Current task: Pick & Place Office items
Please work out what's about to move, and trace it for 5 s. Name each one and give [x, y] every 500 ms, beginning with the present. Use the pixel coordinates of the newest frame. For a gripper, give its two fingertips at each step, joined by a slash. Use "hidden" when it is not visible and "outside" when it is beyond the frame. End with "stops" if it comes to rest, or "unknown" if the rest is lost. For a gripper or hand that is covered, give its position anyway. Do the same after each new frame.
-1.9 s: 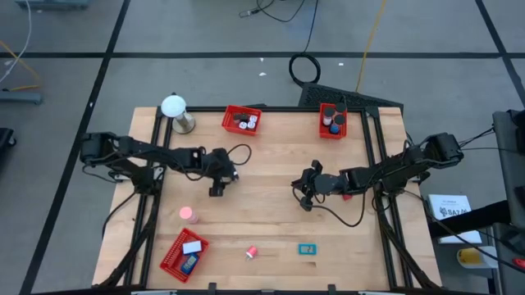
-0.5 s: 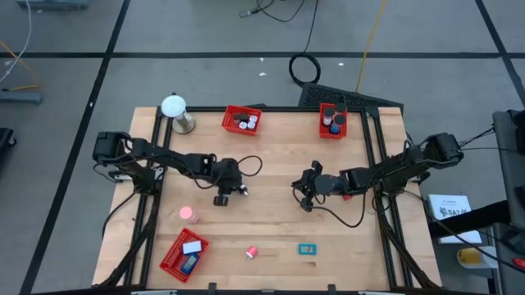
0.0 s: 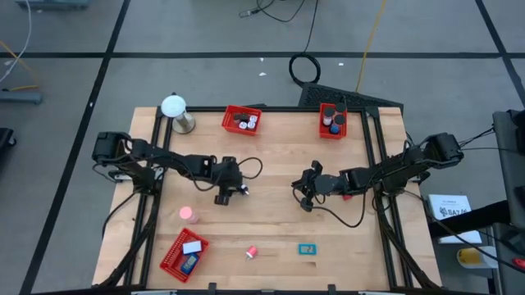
small dark ink bottle: [244, 190] [245, 191] [249, 188] [255, 182] [255, 181] [255, 181] [256, 177] [254, 167] [250, 155] stops
robot's left gripper: [239, 179]/[237, 190] [245, 185]/[241, 197] [252, 190]/[251, 197] [257, 180]/[257, 188] [258, 179]/[258, 187] [258, 179]/[258, 187] [258, 176]/[258, 186] [239, 171]/[240, 181] [232, 174]/[232, 177] [232, 176]/[233, 178] [239, 170]/[240, 171]
robot's right gripper: [291, 186]/[292, 184] [291, 186]/[292, 184] [291, 186]/[292, 185] [278, 186]/[279, 181] [265, 180]/[266, 172] [258, 183]/[258, 177] [258, 179]/[258, 178] [256, 158]/[256, 158] [248, 154]/[248, 153] [247, 148]/[248, 142] [278, 153]/[278, 152]

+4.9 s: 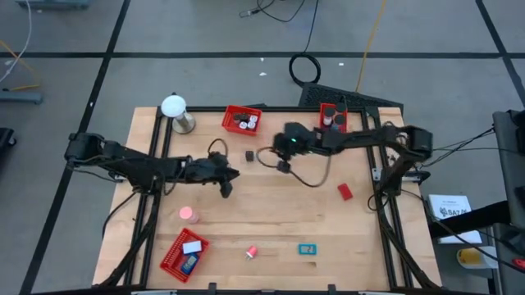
robot's left gripper: [239, 172]/[240, 174] [239, 163]/[240, 164] [251, 163]/[252, 164] [240, 161]/[242, 162] [240, 155]/[251, 161] [243, 147]/[256, 155] [242, 149]/[255, 155] [243, 149]/[254, 154] [244, 153]/[252, 157] [238, 145]/[244, 149] [229, 116]/[235, 118]
robot's right gripper: [270, 150]/[270, 149] [295, 160]/[295, 160] [304, 164]/[304, 164] stops

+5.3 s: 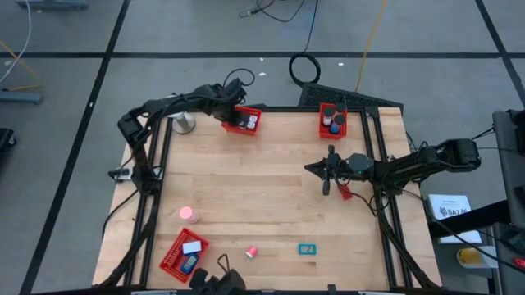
robot's left gripper: [229, 118]/[235, 121] [232, 122]/[239, 124] [233, 124]/[240, 126] [230, 115]/[237, 121] [256, 151]/[256, 151] [256, 157]/[257, 160] stops
robot's right gripper: [304, 167]/[304, 167] [304, 167]/[304, 167] [304, 167]/[304, 167] [304, 167]/[304, 167] [305, 162]/[305, 162] [311, 166]/[311, 166] [340, 185]/[346, 180] [340, 192]/[348, 186] [339, 194]/[345, 189] [337, 196]/[342, 190] [334, 197]/[338, 192]

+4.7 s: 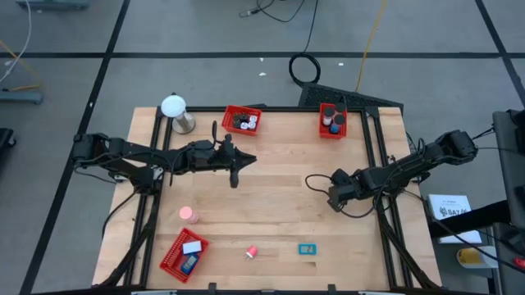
red rectangular eraser: hidden hidden [303, 189] [286, 194] [279, 200] [269, 201] stops
robot's left gripper: [257, 157]/[257, 159] [257, 157]/[257, 159] [257, 157]/[257, 159] [257, 157]/[257, 159] [257, 157]/[257, 159] [257, 156]/[257, 158] [257, 155]/[258, 158] [257, 156]/[257, 158] [256, 173]/[256, 173] [266, 185]/[267, 188] [273, 193]/[272, 207]
robot's right gripper: [337, 196]/[342, 191] [326, 197]/[330, 191] [298, 193]/[301, 187] [282, 197]/[284, 189] [274, 204]/[275, 197] [266, 204]/[266, 196] [265, 202]/[265, 193] [266, 200]/[266, 189] [289, 182]/[289, 181] [305, 173]/[305, 173] [307, 173]/[307, 173]

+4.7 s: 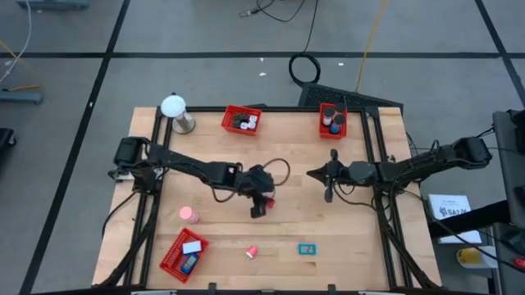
red rectangular eraser: [267, 202] [267, 202] [267, 202] [267, 203] [266, 204] [261, 202] [222, 245] [187, 259] hidden hidden hidden
robot's left gripper: [272, 191]/[272, 199] [273, 192]/[272, 208] [276, 193]/[274, 207] [270, 195]/[268, 209] [267, 199]/[266, 206] [262, 199]/[262, 208] [226, 248]/[228, 257] [186, 260]/[191, 267] [188, 250]/[194, 256] [183, 249]/[191, 258] [209, 235]/[209, 236]

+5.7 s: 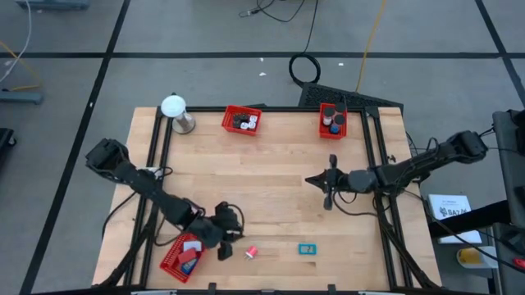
small pink and white bottle: [251, 252] [251, 252] [251, 252] [251, 252] hidden hidden hidden hidden hidden [271, 215] [272, 199]
robot's left gripper: [245, 230]/[245, 236] [247, 243]/[252, 257] [247, 245]/[254, 256] [244, 236]/[246, 239] [241, 218]/[243, 223] [242, 218]/[243, 222] [255, 211]/[256, 226] [256, 214]/[256, 225] [257, 213]/[257, 220] [275, 211]/[276, 218] [277, 191]/[279, 198]

